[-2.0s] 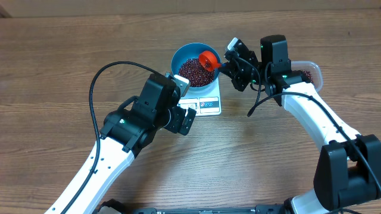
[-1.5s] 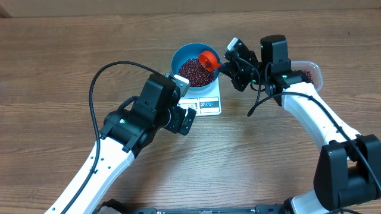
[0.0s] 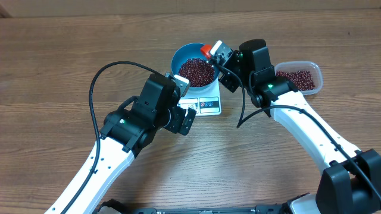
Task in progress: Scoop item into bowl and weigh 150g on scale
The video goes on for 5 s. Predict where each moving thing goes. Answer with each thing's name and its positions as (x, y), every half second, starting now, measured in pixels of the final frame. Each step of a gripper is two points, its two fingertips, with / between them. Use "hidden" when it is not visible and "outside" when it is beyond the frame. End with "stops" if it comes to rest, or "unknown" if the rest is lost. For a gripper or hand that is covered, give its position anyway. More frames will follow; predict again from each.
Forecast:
orange scoop with blue handle tip: (210, 53) (210, 52) (235, 54) (260, 56) (285, 58) (292, 63) (299, 69) (299, 71) (298, 72) (293, 69) (285, 64)
robot's right gripper: (221, 64)/(221, 64) (222, 64)/(222, 64) (229, 57)/(229, 57) (261, 56)/(261, 56) (288, 64)/(288, 64) (292, 76)/(292, 76) (298, 86)/(298, 86) (297, 87)/(297, 87) (291, 90)/(291, 90) (292, 78)/(292, 78) (287, 76)/(287, 76)

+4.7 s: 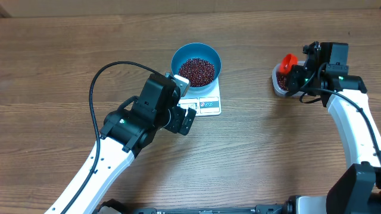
orange scoop with blue handle tip: (289, 65) (281, 63) (278, 64) (303, 77) (301, 77) (294, 78) (294, 78) (297, 75) (293, 71) (265, 63) (236, 56)
robot's right gripper: (288, 77)/(288, 77) (282, 75)/(282, 75) (282, 76)/(282, 76) (304, 90)/(304, 90) (302, 90)/(302, 90) (293, 90)/(293, 90) (293, 90)/(293, 90) (303, 85)/(303, 85) (298, 84)/(298, 84) (288, 77)/(288, 77) (247, 68)/(247, 68)

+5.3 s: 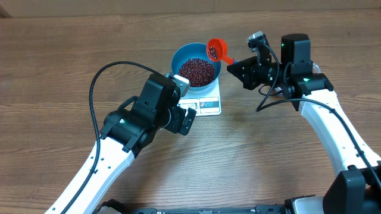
orange scoop with blue handle tip: (219, 51) (219, 47) (219, 47) (220, 47) (221, 48) (220, 49) (218, 50) (217, 52) (216, 53) (215, 53) (234, 52)

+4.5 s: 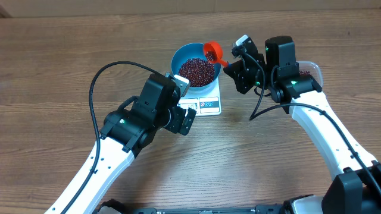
orange scoop with blue handle tip: (215, 53) (234, 52) (263, 56) (291, 64) (315, 64) (319, 66) (316, 67) hidden hidden hidden (266, 56)
robot's right gripper: (228, 69)/(228, 69) (231, 68)/(231, 68) (272, 72)/(272, 72) (294, 80)/(294, 80) (315, 80)/(315, 80) (319, 82)/(319, 82) (312, 82)/(312, 82) (322, 83)/(322, 83) (323, 81)/(323, 81) (314, 79)/(314, 79) (268, 67)/(269, 67)

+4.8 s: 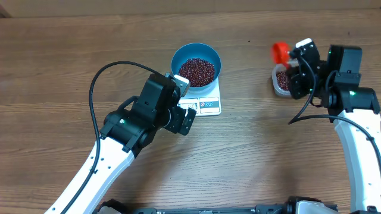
orange scoop with blue handle tip: (282, 55) (242, 56) (267, 61) (287, 68) (292, 82) (286, 80) (287, 80) (290, 81) (292, 82) stops
robot's right gripper: (287, 72)/(287, 72) (255, 72)/(255, 72) (271, 73)/(271, 73) (291, 81)/(291, 81) (290, 93)/(293, 94) (278, 92)/(304, 99) (278, 92)/(304, 99) (275, 90)/(301, 95) (275, 90)/(300, 95) (283, 89)/(311, 94) (300, 85)/(333, 90)

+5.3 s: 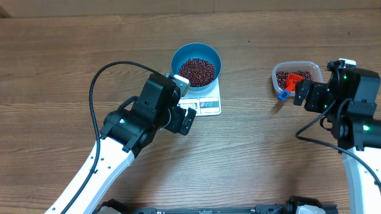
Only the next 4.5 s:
robot's left gripper: (163, 100)/(192, 114) (163, 100)/(192, 114) (163, 100)/(192, 114) (163, 100)/(192, 114) (163, 100)/(192, 114) (163, 100)/(192, 114) (163, 100)/(192, 114) (182, 109)/(183, 109) (172, 115)/(199, 116) (173, 113)/(200, 114)

